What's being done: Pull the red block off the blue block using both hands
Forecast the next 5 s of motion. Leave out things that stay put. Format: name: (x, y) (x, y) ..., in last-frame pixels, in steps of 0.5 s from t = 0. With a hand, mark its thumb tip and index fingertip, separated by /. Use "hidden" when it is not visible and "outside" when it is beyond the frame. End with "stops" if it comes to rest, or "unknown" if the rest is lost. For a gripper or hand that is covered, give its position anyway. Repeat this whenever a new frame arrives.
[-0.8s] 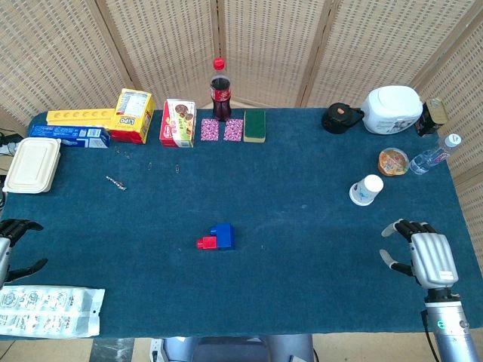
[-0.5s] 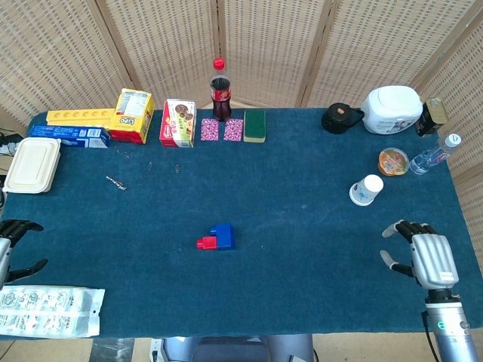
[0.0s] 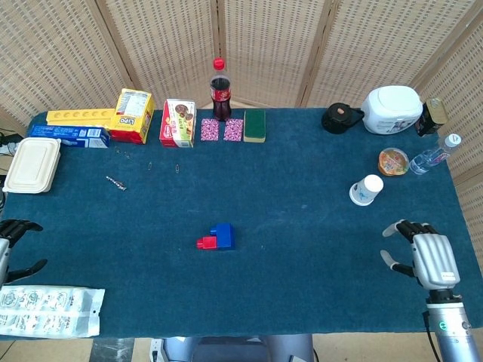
red block: (207, 243) (207, 243) (207, 243) (207, 243) (207, 244) (207, 244) (209, 235) (222, 227) (232, 222) (231, 223) (229, 224)
blue block: (223, 237) (223, 237) (223, 237) (223, 237) (223, 239) (224, 239) (227, 231) (241, 227) (250, 224) (248, 226) (246, 227)
left hand: (46, 261)/(41, 228) (47, 255)/(43, 223) (62, 250)/(61, 218) (62, 249)/(61, 218) (56, 250)/(54, 219) (51, 251)/(49, 220) (60, 251)/(59, 221) (111, 245)/(118, 218) (176, 231)/(190, 210) (210, 228)/(224, 210) (223, 228)/(237, 213)
right hand: (381, 251)/(383, 235) (344, 256)/(339, 230) (284, 272)/(269, 226) (249, 267)/(231, 219) (236, 260)/(222, 222) (229, 254)/(218, 225) (230, 246)/(223, 217) (242, 241)/(236, 211) (251, 238)/(246, 207) (249, 240)/(244, 208) (247, 240)/(241, 209)

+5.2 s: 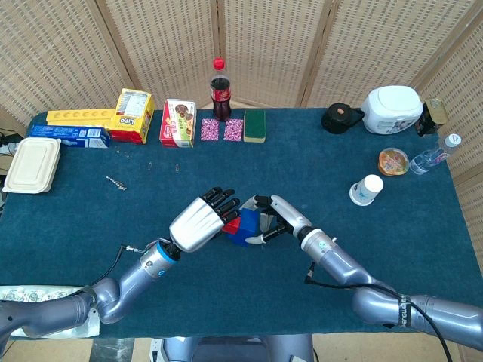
red block: (229, 224) (229, 221) (220, 216) (200, 213) (171, 215) (150, 226) (158, 233) hidden (182, 216) stops
blue block: (245, 227) (246, 225) (250, 219) (257, 216) (254, 227) (262, 235) (267, 231) (271, 231) stops
left hand: (225, 229)/(239, 214) (224, 228)/(237, 211) (216, 224)/(228, 207) (196, 222)/(208, 204) (168, 223)/(178, 204) (147, 234)/(158, 213) (161, 240)/(174, 218) (187, 244)/(212, 213) (153, 232)/(169, 195) (106, 238)/(115, 194) (52, 253)/(52, 208)
right hand: (246, 240)/(241, 209) (248, 237)/(244, 207) (253, 231)/(250, 200) (259, 227)/(257, 198) (257, 238)/(253, 210) (266, 248)/(260, 219) (272, 238)/(263, 199) (278, 227)/(271, 185) (293, 219)/(288, 188) (316, 214)/(315, 192) (350, 233)/(352, 213)

